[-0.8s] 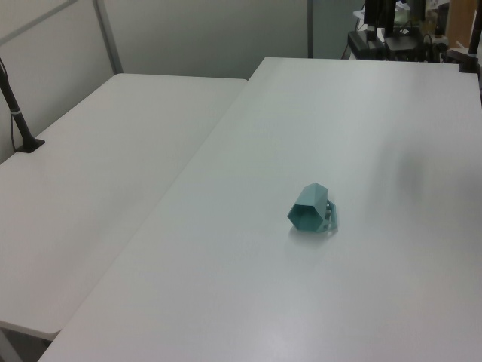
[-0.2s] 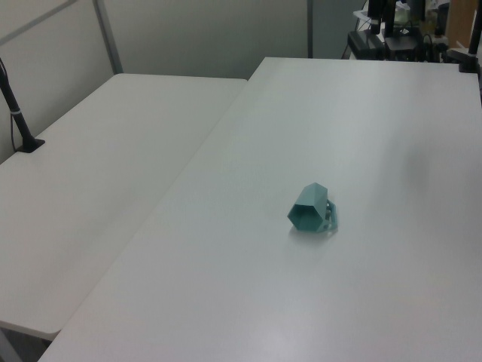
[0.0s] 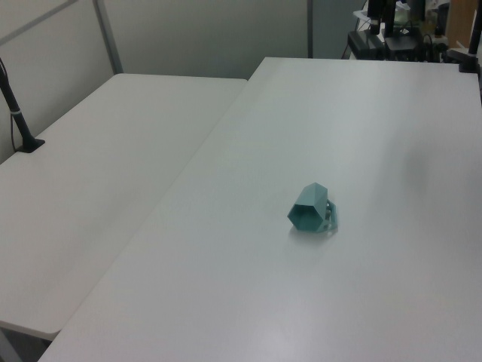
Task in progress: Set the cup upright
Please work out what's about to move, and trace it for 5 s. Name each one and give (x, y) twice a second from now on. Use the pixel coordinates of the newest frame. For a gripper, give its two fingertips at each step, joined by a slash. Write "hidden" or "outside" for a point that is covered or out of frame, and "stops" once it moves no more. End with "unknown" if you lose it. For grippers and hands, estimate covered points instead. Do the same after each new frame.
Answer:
gripper: (386, 23)/(375, 34) (372, 31)/(362, 43) (343, 61)/(329, 83) (322, 105)/(306, 134) (312, 136)/(299, 172) (308, 158)/(297, 196) (306, 174)/(298, 213) (311, 182)/(305, 220) (314, 184)/(309, 219) (312, 188)/(308, 216) (308, 191)/(306, 198)

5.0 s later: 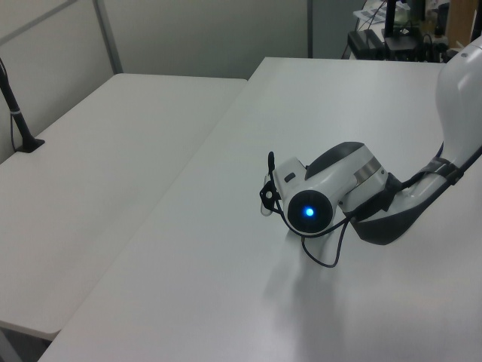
teal hexagonal mug: hidden hidden (306, 204) (302, 153) (319, 116) (348, 111) (350, 128) (350, 140) stops
gripper: (308, 191)/(306, 198) (307, 190)/(306, 195) (310, 192)/(309, 195) (301, 147)/(300, 149) (325, 111)/(324, 112) (359, 106)/(358, 107) (356, 131)/(354, 132) (357, 139)/(356, 140) (358, 139)/(352, 142) (363, 99)/(344, 110) (369, 38)/(355, 48)

